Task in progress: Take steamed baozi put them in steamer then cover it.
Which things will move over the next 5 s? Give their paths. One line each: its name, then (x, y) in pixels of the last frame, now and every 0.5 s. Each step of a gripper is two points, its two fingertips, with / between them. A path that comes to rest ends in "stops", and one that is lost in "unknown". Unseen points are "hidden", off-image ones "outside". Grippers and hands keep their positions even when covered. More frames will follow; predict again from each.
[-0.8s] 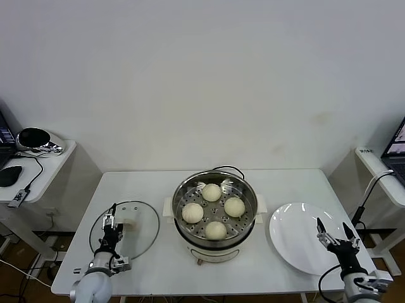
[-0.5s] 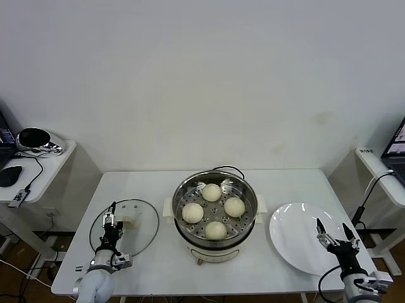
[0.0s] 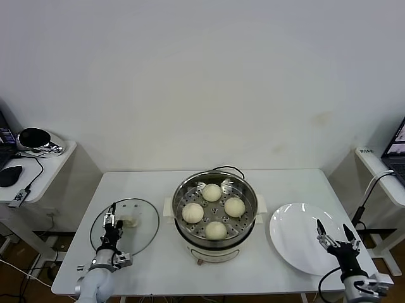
glass lid with cream handle: (125, 229) (125, 228) (121, 226) (118, 223) (127, 215) (136, 207) (172, 199) (207, 195) (216, 199) (215, 203) (215, 204)
robot's left gripper: (116, 202)/(123, 216) (120, 206)/(123, 212) (121, 210)/(122, 211) (112, 203)/(113, 204) (93, 191)/(94, 192) (114, 182)/(115, 184) (162, 173)/(163, 174) (203, 168)/(203, 169) (214, 176)/(214, 177) (214, 179)/(214, 181) (213, 180)/(213, 182)

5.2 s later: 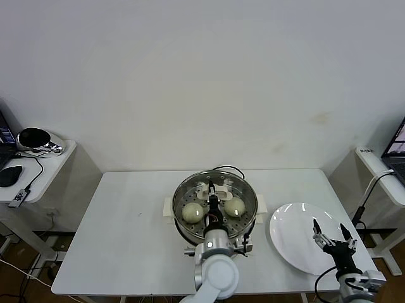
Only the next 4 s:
robot's left gripper: (212, 181)/(212, 182) (211, 181)/(211, 183) (210, 181)/(210, 182) (209, 180)/(210, 182) (211, 175)/(212, 187) (210, 173)/(214, 192) (202, 175)/(208, 195) (141, 183)/(163, 199) (127, 217)/(155, 226)
robot's right gripper: (340, 223)/(315, 217) (339, 223)/(315, 218) (339, 224)/(314, 218) (339, 223)/(314, 218) (339, 223)/(314, 218) (339, 223)/(314, 218) (335, 225)/(310, 220) (323, 224)/(298, 222) (317, 235)/(292, 234)

